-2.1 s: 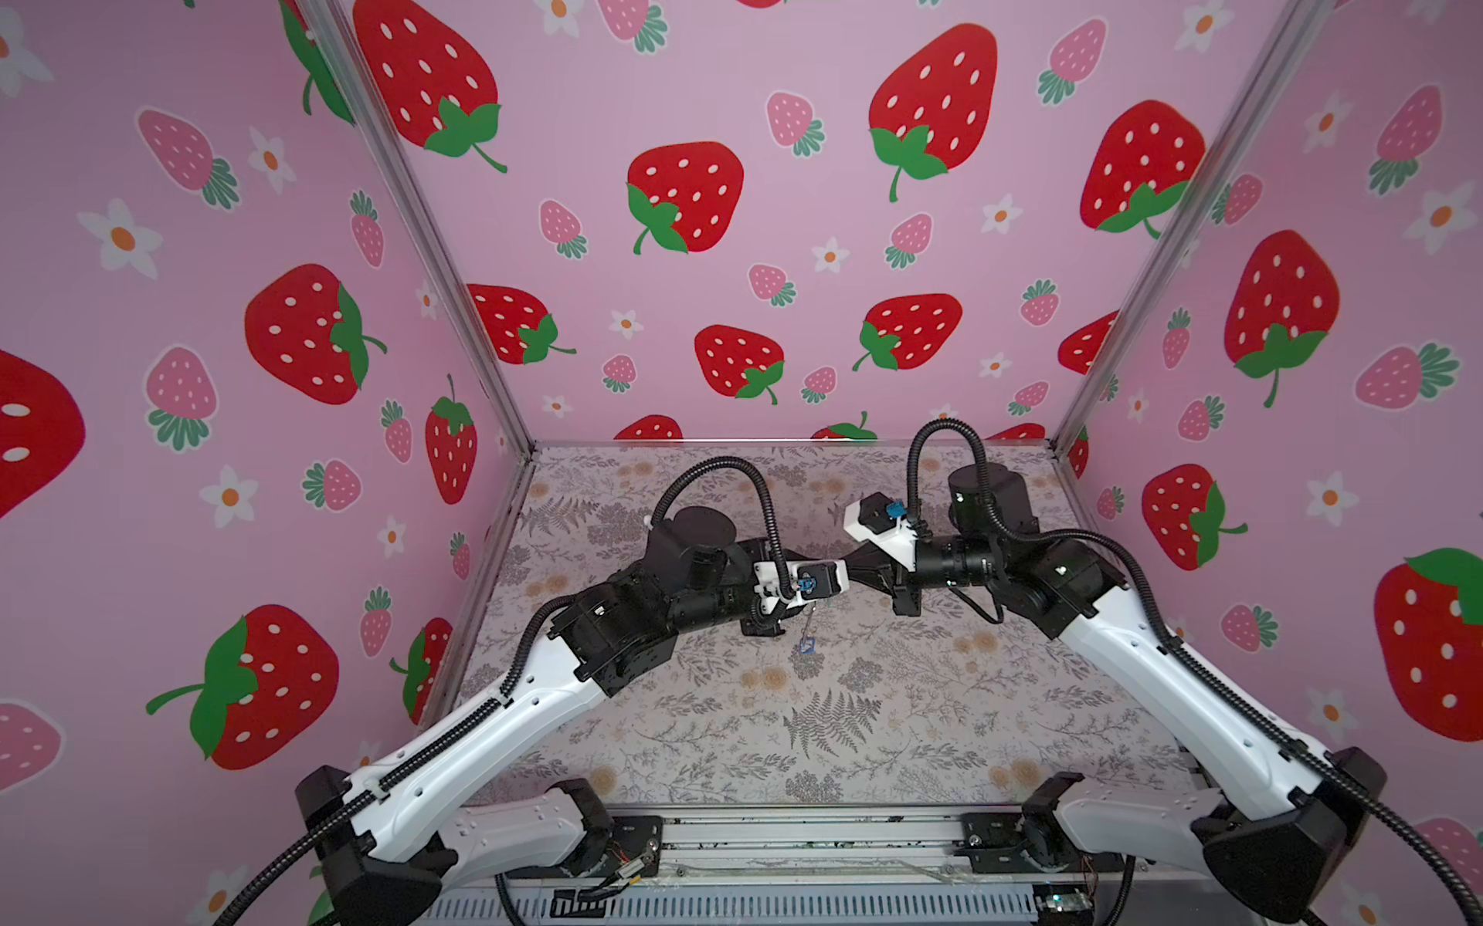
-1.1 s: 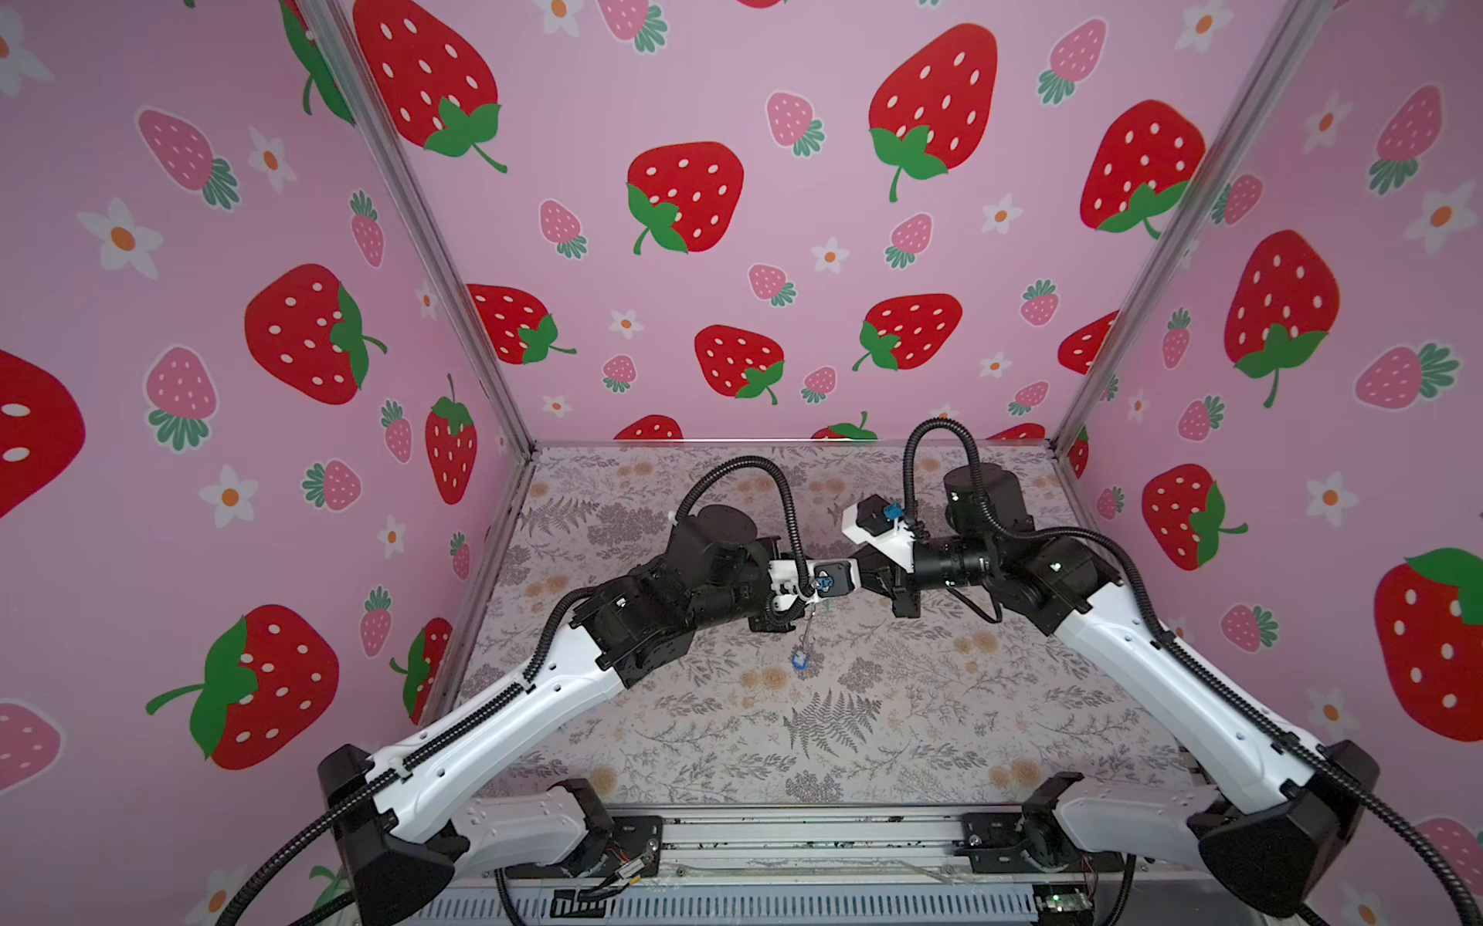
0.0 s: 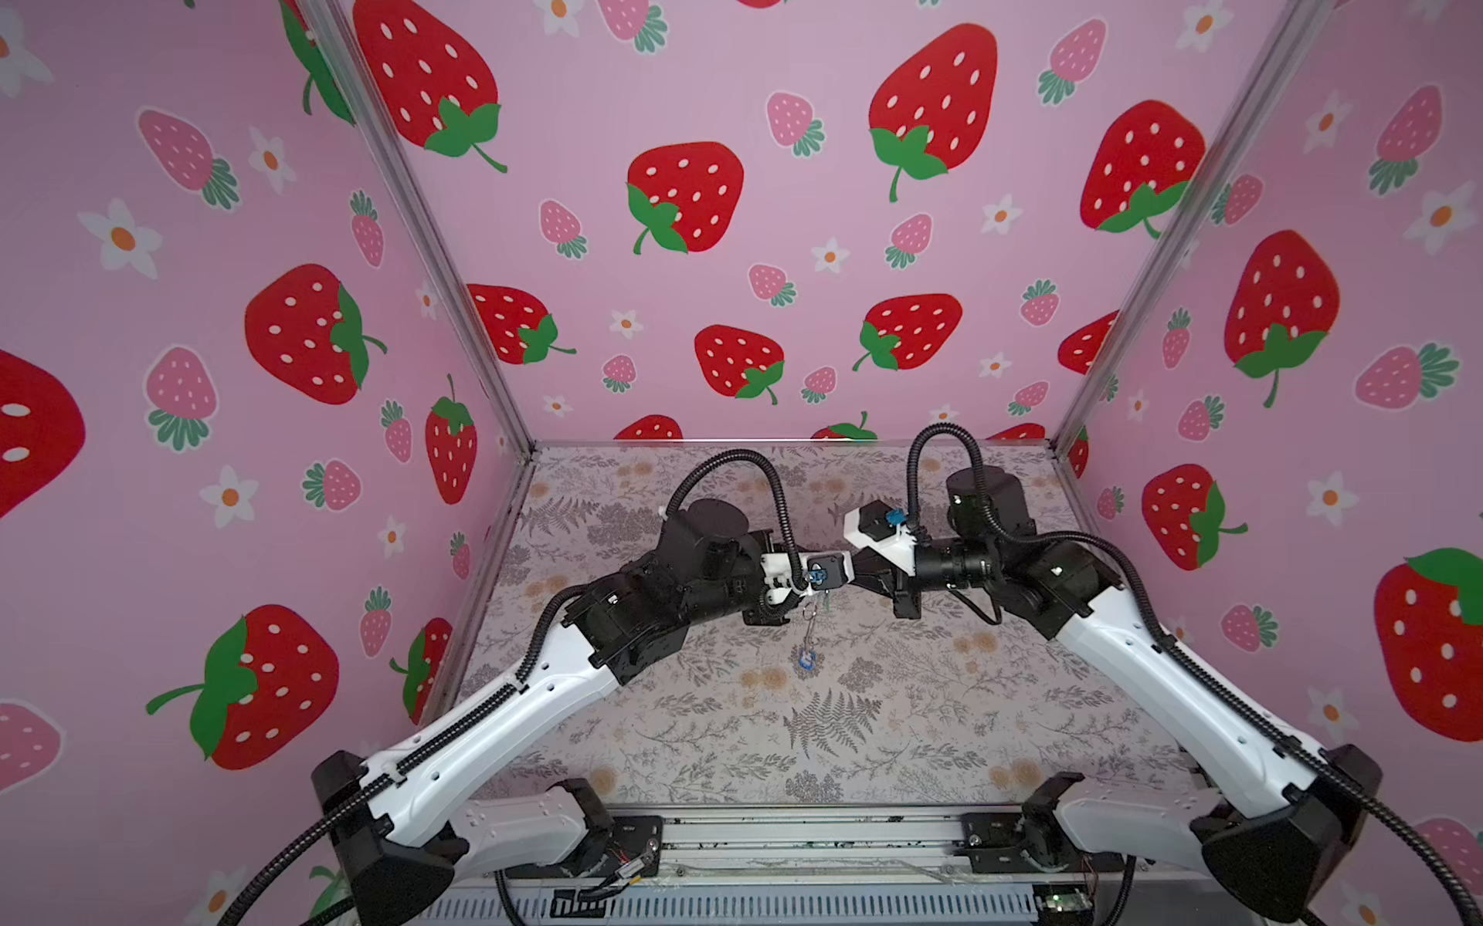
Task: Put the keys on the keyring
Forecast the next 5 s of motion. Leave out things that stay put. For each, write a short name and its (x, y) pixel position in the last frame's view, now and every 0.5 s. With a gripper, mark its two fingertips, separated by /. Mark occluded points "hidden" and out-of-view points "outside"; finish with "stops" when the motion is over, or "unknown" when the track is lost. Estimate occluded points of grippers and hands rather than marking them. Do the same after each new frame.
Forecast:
large flat metal keyring: (813, 593) (813, 590) (813, 587) (815, 582) (818, 574) (818, 563) (814, 566) (823, 567) (819, 566) (823, 572) (833, 576)
key with blue tag: (806, 655) (804, 651) (807, 647) (804, 632) (798, 612) (804, 607) (814, 612) (829, 625) (798, 602) (806, 623) (826, 632)
robot's left gripper: (816, 553)/(819, 571) (822, 558)/(824, 569) (824, 560)/(825, 565) (823, 560)/(823, 561) (818, 541)/(818, 541) (819, 527)/(820, 528) (821, 531)/(821, 532) (823, 527)/(823, 528) (825, 525)/(826, 526) (830, 525)/(830, 526) (838, 530)/(838, 531)
robot's right gripper: (830, 575)/(830, 575) (829, 574)/(829, 574) (831, 570)/(831, 570) (836, 570)/(837, 557) (836, 568)/(839, 549) (836, 561)/(842, 537) (848, 554)/(856, 528) (831, 563)/(838, 537) (830, 551)/(832, 542) stops

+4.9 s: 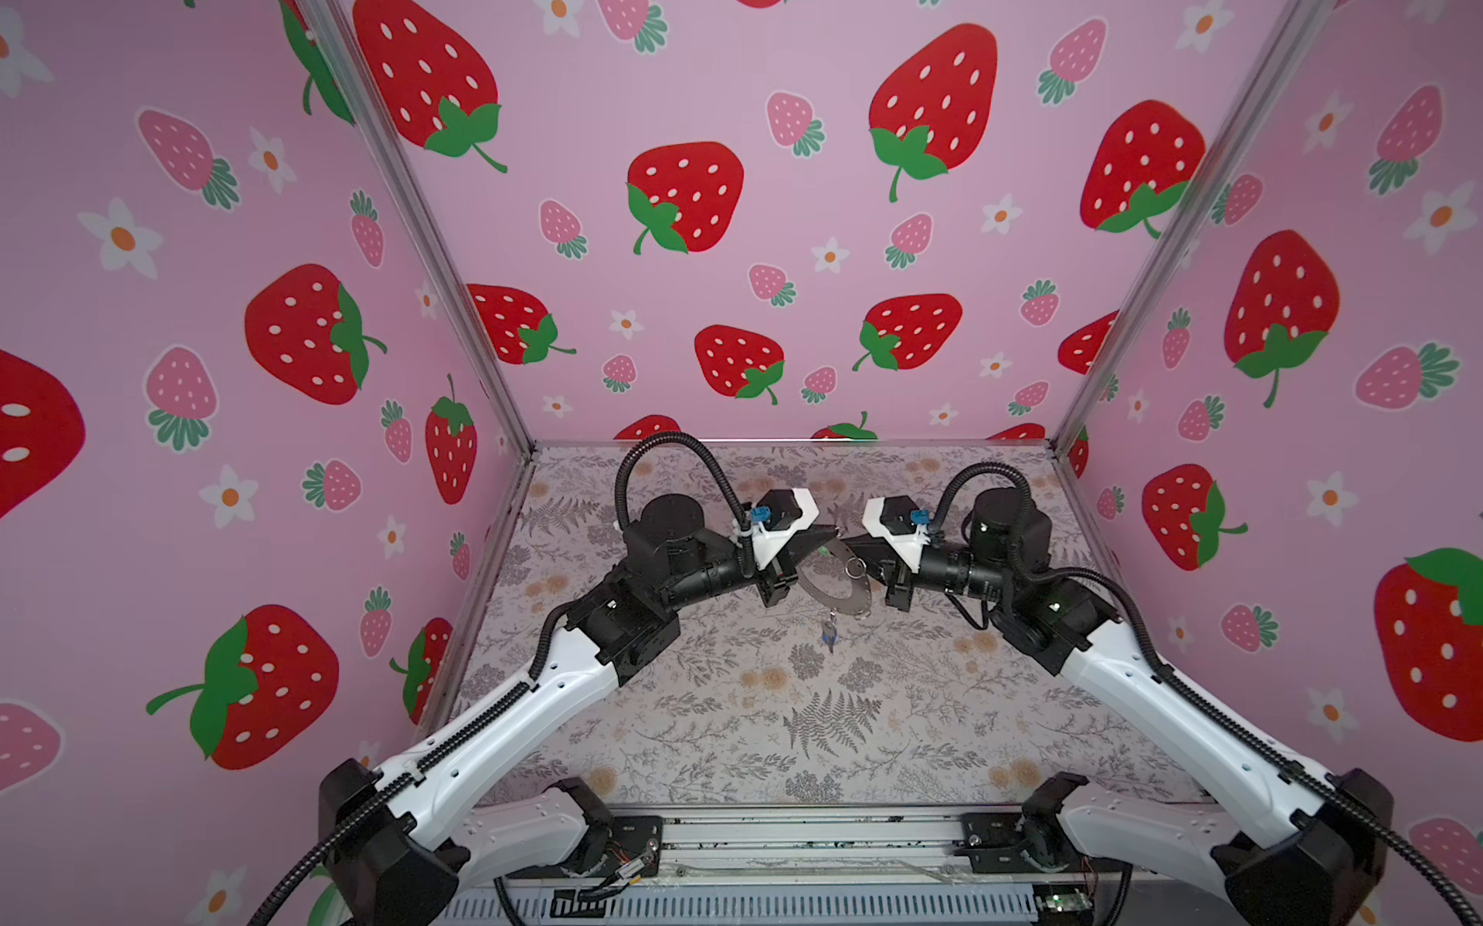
key with blue tag: (830, 632) (809, 632) (797, 632) hidden (836, 633) (832, 652) (820, 639) (807, 619) (827, 647) stops
robot's right gripper: (830, 549)/(830, 548) (852, 546)/(858, 530) (850, 547)/(853, 533) (845, 552)/(847, 543) (845, 552)/(847, 543) (845, 551)/(846, 549) (839, 548)/(839, 548) (835, 551)/(835, 551) stops

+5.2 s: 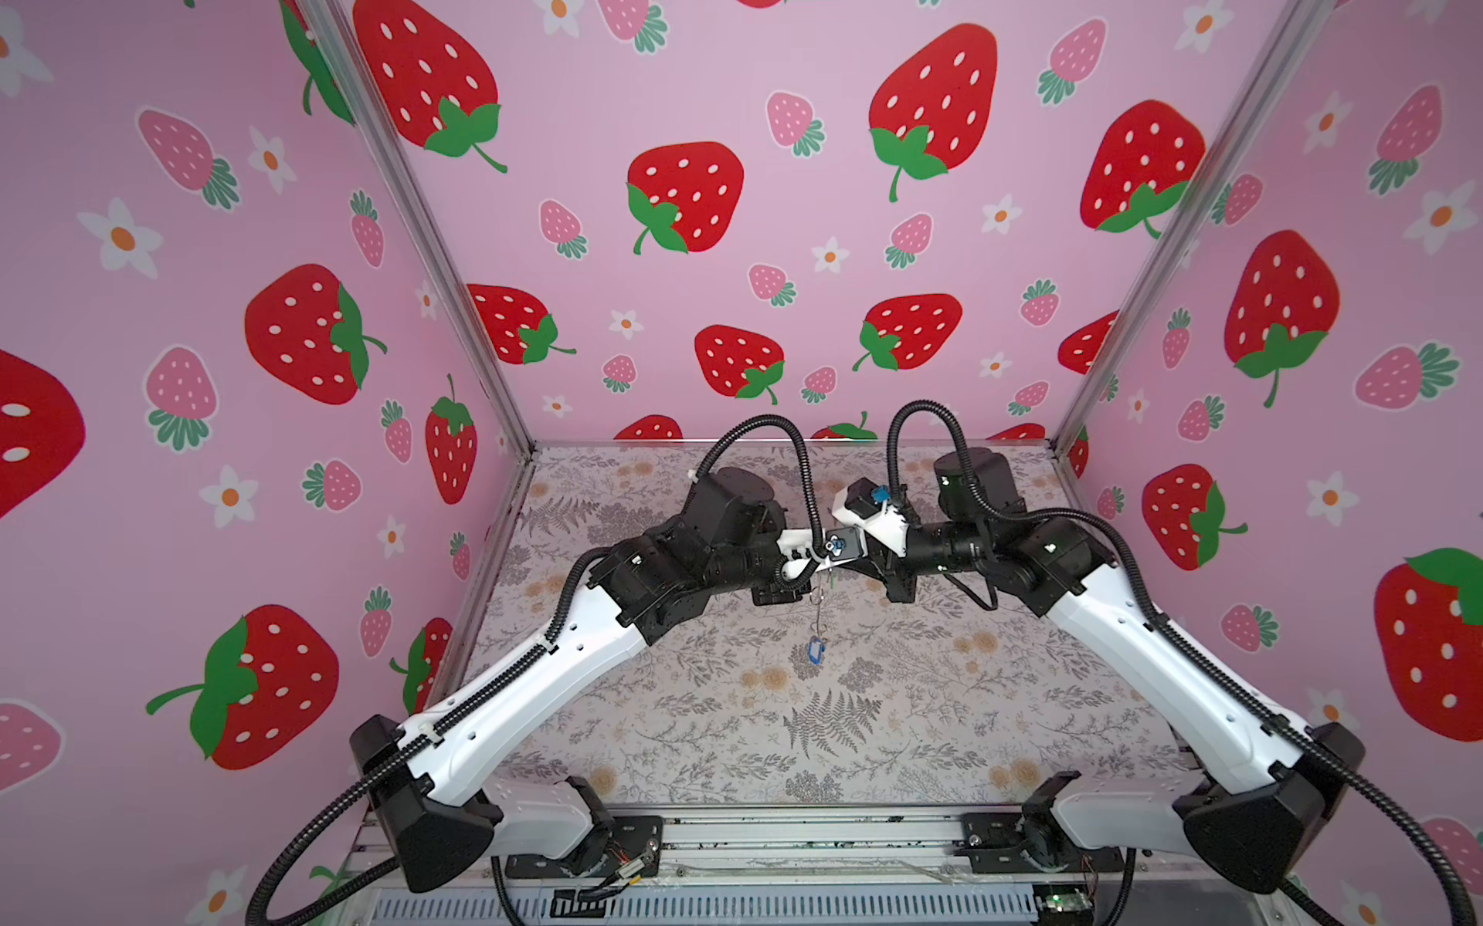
large flat metal keyring: (823, 583) (818, 576) (816, 568) (816, 563) (830, 565) (827, 572) (831, 572) (836, 576) (828, 588) (809, 610) (790, 632)
key with blue tag: (816, 648) (811, 613) (815, 624) (809, 616) (843, 618) (820, 627) (828, 621) (836, 620) (812, 639) (792, 649) (772, 660)
robot's left gripper: (825, 548)/(826, 554) (826, 551)/(826, 552) (827, 526)/(827, 527) (833, 520)/(833, 521) (835, 522)/(836, 523) (835, 528)/(836, 530) (833, 537)/(833, 538) (834, 545)/(834, 546) (796, 540)/(812, 571) (695, 535)/(725, 559) (679, 537)/(711, 555)
robot's right gripper: (829, 559)/(829, 559) (838, 565)/(844, 541) (835, 559)/(842, 532) (827, 550)/(832, 530) (833, 538)/(834, 536) (840, 535)/(841, 533) (843, 535)/(844, 533) (841, 538)/(842, 536) (838, 543)/(838, 541) (783, 576)/(783, 574) (793, 612)/(793, 610)

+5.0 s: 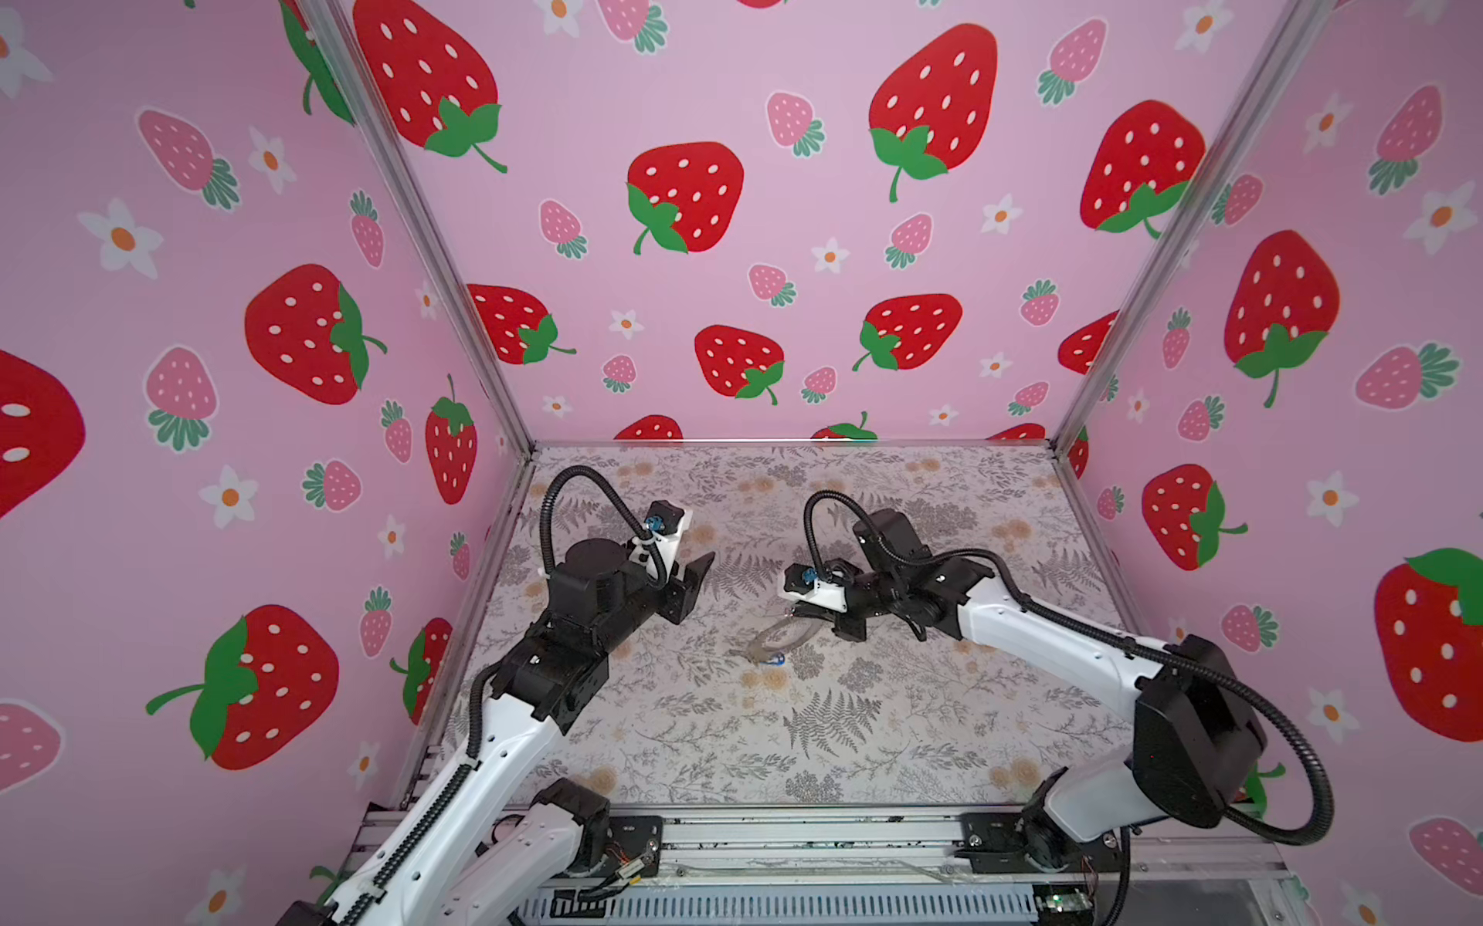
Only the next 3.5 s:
large flat metal keyring: (790, 632) (796, 650) (814, 656) stops
robot's left gripper: (679, 537)/(711, 555) (693, 547)/(723, 564) (697, 554)/(727, 570) (701, 554)/(732, 572) (644, 540)/(689, 555) (590, 595)/(646, 594) (599, 572)/(651, 570) unknown
robot's right gripper: (793, 612)/(793, 610) (838, 653)/(838, 651) (871, 666)/(871, 665) (896, 670)/(896, 667) (920, 634)/(945, 582) (958, 587)/(1012, 572) (958, 571)/(1014, 559) unknown

